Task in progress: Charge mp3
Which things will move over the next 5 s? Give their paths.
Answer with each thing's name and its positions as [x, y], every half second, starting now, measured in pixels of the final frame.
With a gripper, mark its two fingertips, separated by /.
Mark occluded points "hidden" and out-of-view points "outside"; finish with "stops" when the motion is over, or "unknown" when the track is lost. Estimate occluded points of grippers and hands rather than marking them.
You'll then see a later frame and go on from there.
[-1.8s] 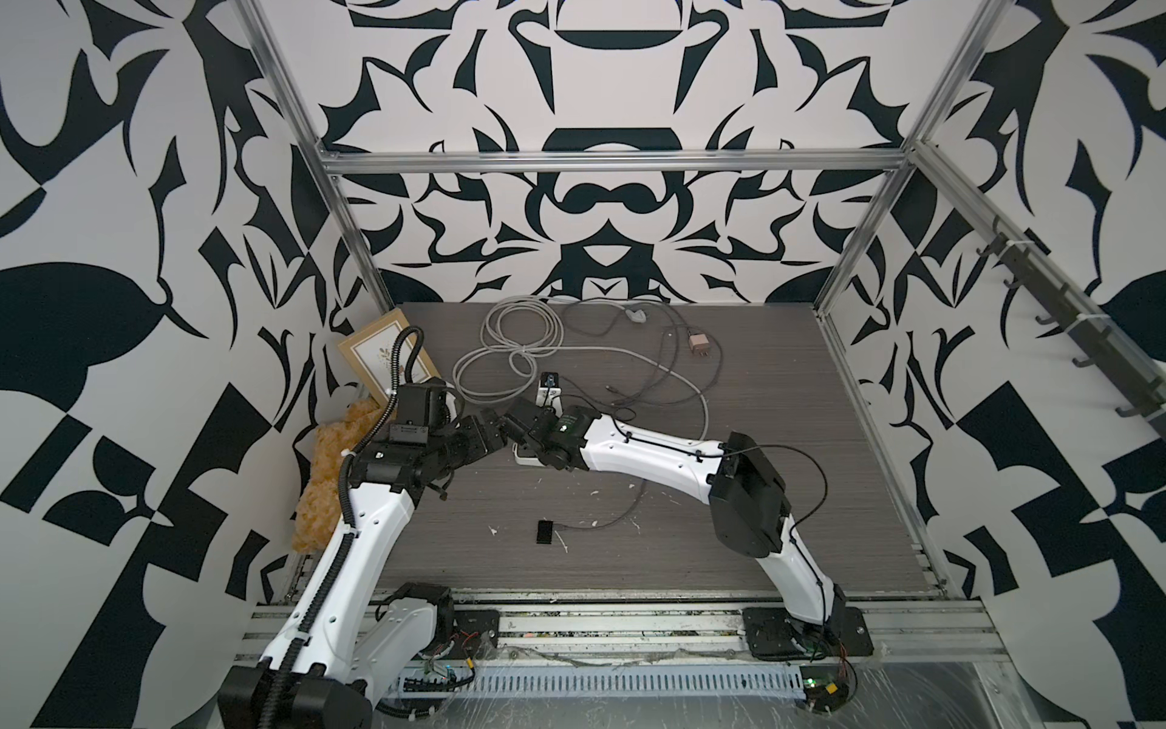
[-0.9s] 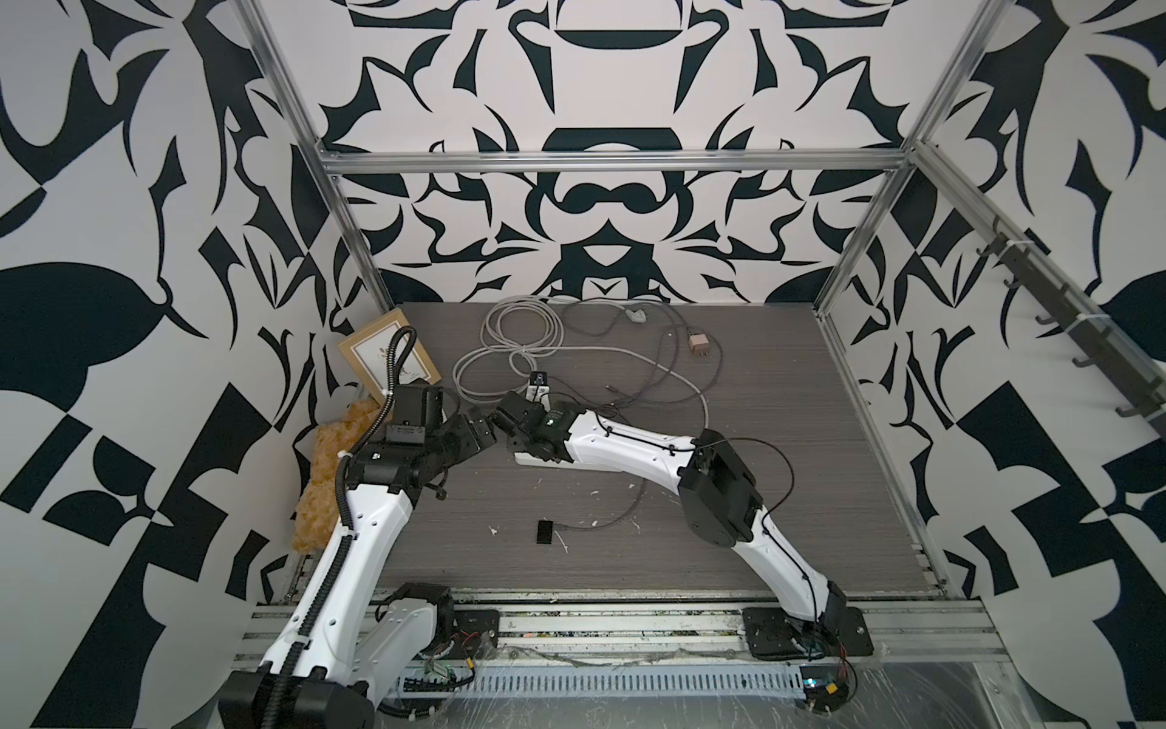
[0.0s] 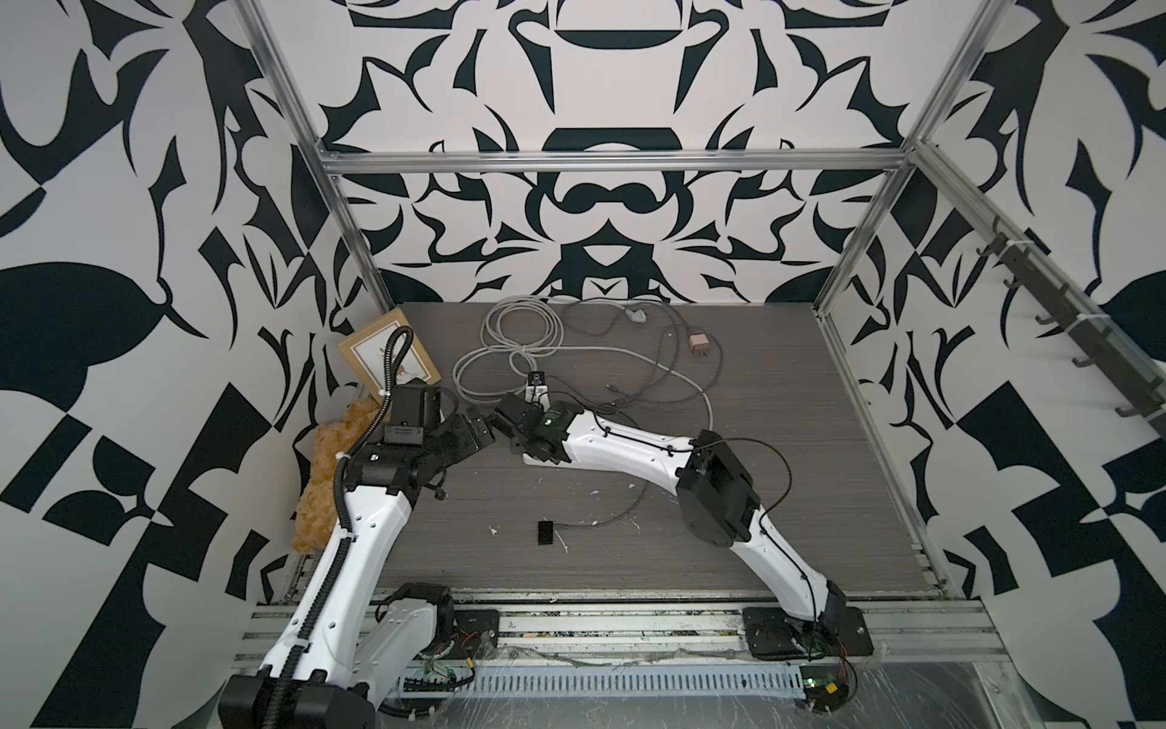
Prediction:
robot's left gripper: [445, 449]/[489, 424] [445, 444]/[489, 418] [446, 443]/[489, 418] [446, 443]/[489, 417] [445, 442]/[489, 417] [445, 443]/[489, 418] [443, 447]/[487, 421] [440, 451]/[482, 423] [414, 416]/[455, 381] [428, 445]/[465, 411] [433, 454]/[469, 421]

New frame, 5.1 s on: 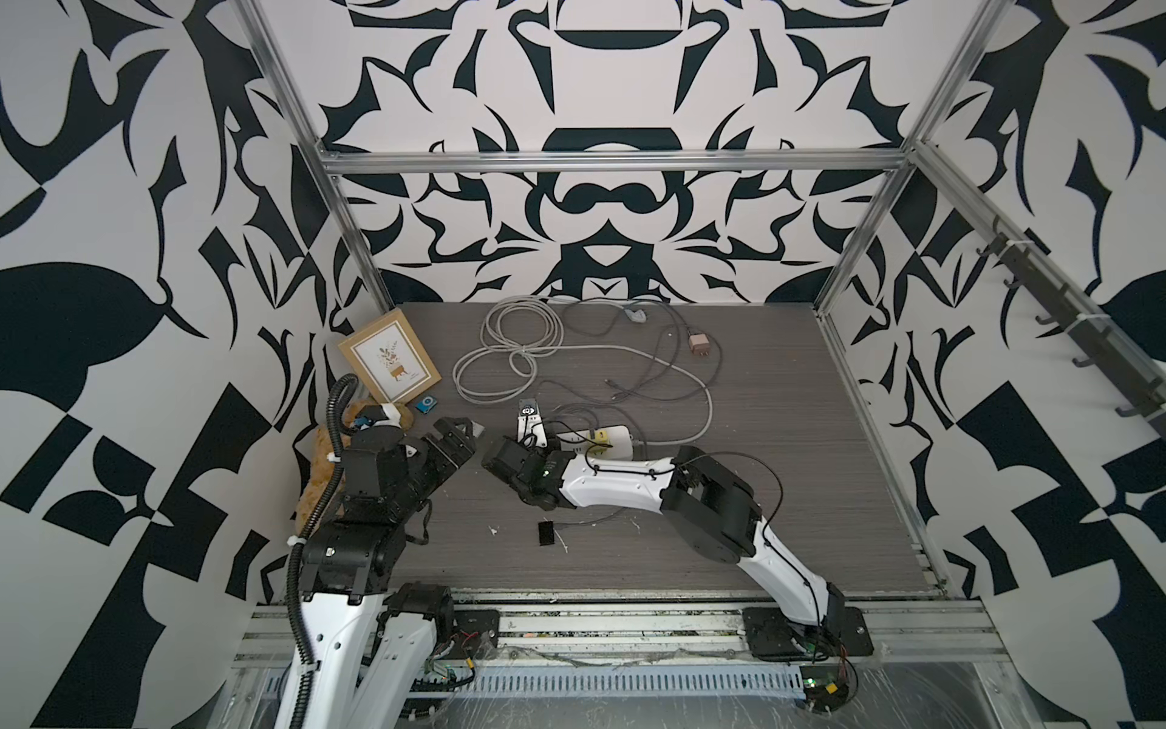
dark grey charging cable: [629, 381] [629, 381] [629, 381] [629, 381] [629, 381] [629, 381] [629, 381] [629, 381] [629, 381] [630, 372] [634, 350]
robot's left gripper: [433, 455]/[468, 422] [433, 455]/[468, 422] [430, 452]/[467, 418] [430, 450]/[468, 416] [487, 424]/[525, 405] [536, 405]/[569, 397] [559, 402]/[564, 401] [564, 396]/[565, 396] [565, 400]/[567, 400] [564, 407]/[565, 407] [547, 392]/[573, 387]
robot's right gripper: [523, 440]/[542, 438] [526, 446]/[545, 443] [527, 450]/[560, 444] [519, 461]/[560, 458] [588, 408]/[624, 413] [624, 403]/[653, 410] [638, 385]/[664, 393] [638, 367]/[657, 374] [641, 350]/[657, 356] [648, 356]/[649, 357] [649, 252]/[649, 253]

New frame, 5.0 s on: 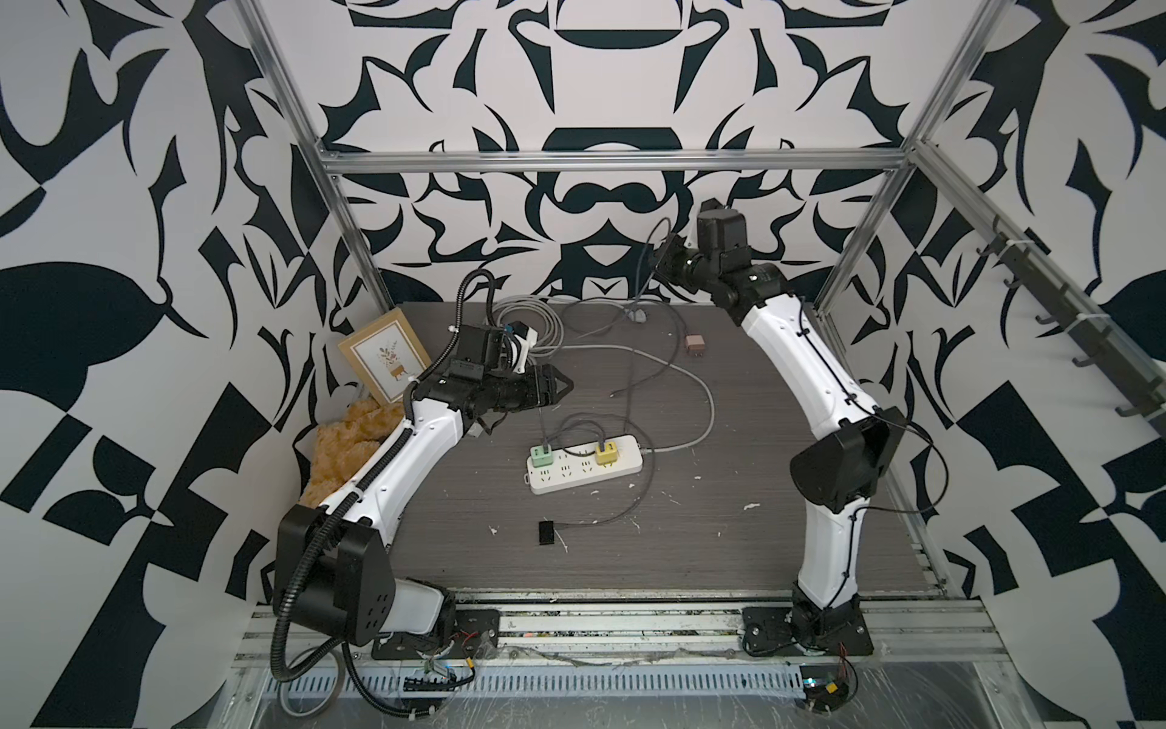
dark grey charging cable: [634, 350] [629, 359] [625, 367] [623, 371] [623, 374] stops
robot's left gripper: [547, 392]/[573, 387] [541, 377]/[570, 369] [538, 393]/[569, 384] [522, 403]/[556, 395] [513, 405]/[548, 395] [505, 405]/[539, 395] [503, 406]/[536, 395] [538, 389]/[567, 380] [611, 383]/[635, 382] [623, 380]/[644, 377] [632, 374]/[645, 372]
robot's right gripper: [648, 252]/[649, 252] [653, 298]/[653, 299] [667, 342]/[687, 353] [643, 380]/[653, 384] [607, 403]/[619, 404] [605, 403]/[615, 403] [608, 401]/[609, 401] [645, 357]/[645, 357] [640, 349]/[640, 349] [641, 344]/[641, 344] [644, 354]/[644, 354]

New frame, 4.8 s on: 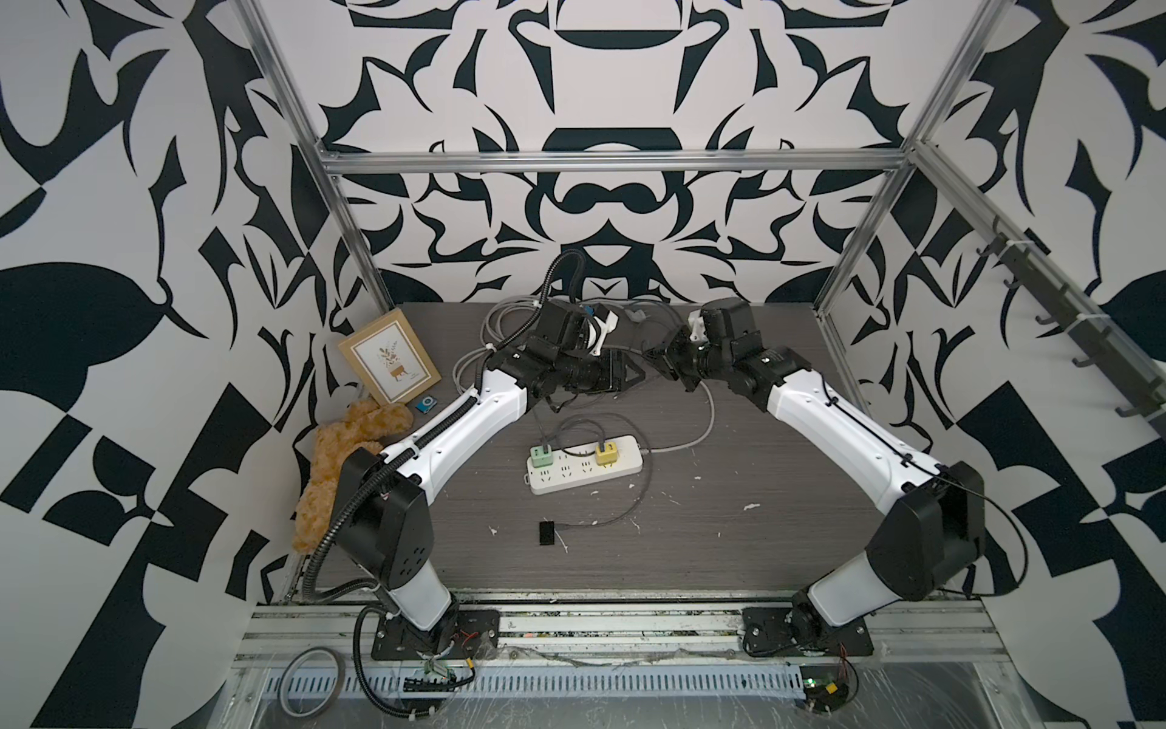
robot's left gripper: [626, 378]/[643, 375] [634, 376]/[641, 376] [632, 372]/[635, 372] [633, 378]/[636, 381] [632, 376]/[634, 379] [603, 364]/[631, 380] [607, 372]/[617, 349] [609, 333]/[611, 308] [609, 318]/[611, 299] [612, 309]/[613, 305] [597, 301]/[597, 298]
robot's right gripper: [644, 354]/[644, 354] [641, 355]/[641, 355] [639, 352]/[639, 352] [640, 344]/[645, 358] [634, 363]/[636, 367] [642, 344]/[643, 345] [640, 283]/[640, 283] [624, 286]/[624, 286] [622, 291]/[622, 292] [620, 296]/[620, 296] [641, 322]/[641, 332]

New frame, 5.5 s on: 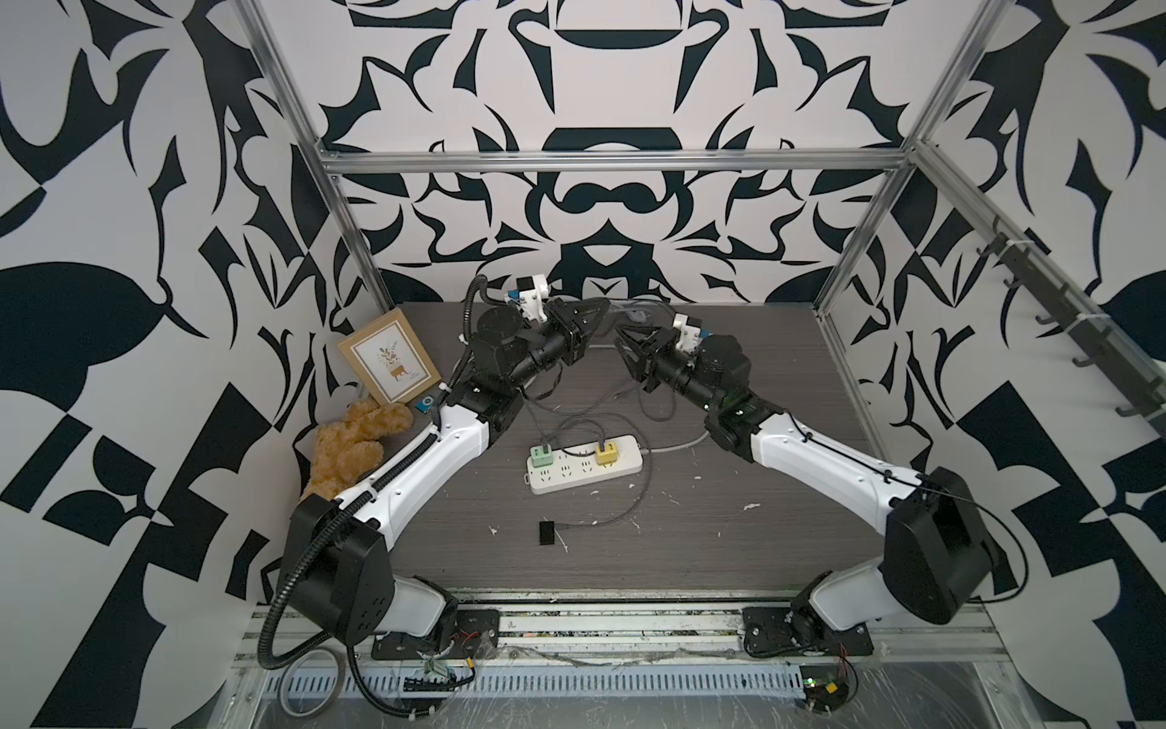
robot's left gripper: [607, 304]/[607, 302] [606, 309]/[607, 307] [609, 314]/[609, 311] [610, 315]/[610, 313] [610, 317]/[611, 315] [610, 320]/[611, 317] [549, 363]/[569, 332] [453, 436]/[481, 406] [460, 446]/[484, 424] [460, 438]/[479, 421] [462, 437]/[479, 422]
robot's right gripper: [619, 326]/[617, 338] [626, 319]/[622, 333] [620, 316]/[617, 327] [620, 316]/[619, 320] [620, 316]/[619, 320] [620, 319]/[620, 320] [640, 334]/[640, 336] [645, 352]/[645, 353] stops

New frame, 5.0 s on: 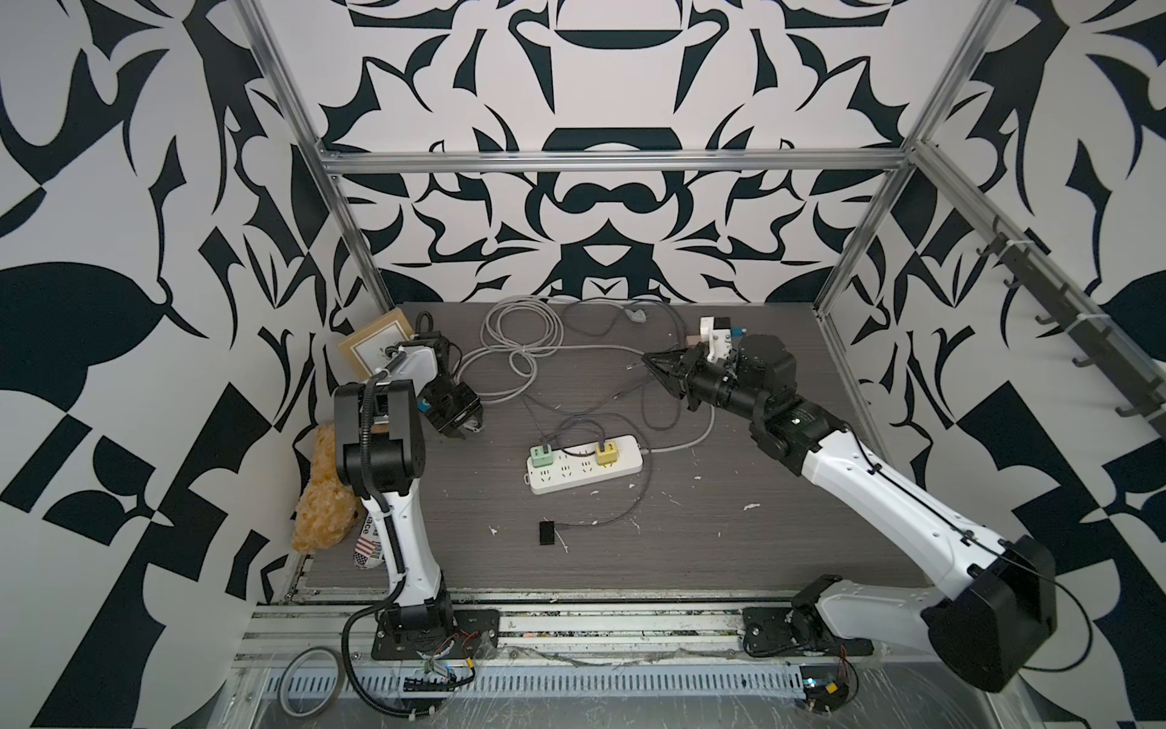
small silver mp3 player: [472, 428] [474, 432] [472, 432] [477, 436] [508, 368] [543, 354] [546, 352] [548, 352] [551, 351] stops
robot's left gripper: [462, 437]/[479, 422] [462, 436]/[479, 422] [463, 435]/[477, 425] [473, 434]/[483, 427] [499, 368]/[506, 361] [537, 352]/[541, 345] [540, 349]/[544, 343] [543, 350]/[547, 344] [545, 353]/[549, 346] [552, 346]/[556, 340] [556, 346]/[562, 339]
robot's right gripper: [644, 358]/[645, 359] [644, 360]/[645, 361] [648, 362]/[649, 364] [650, 364]/[650, 365] [625, 345]/[626, 346] [576, 329]/[576, 329] [572, 333]/[572, 333] stops

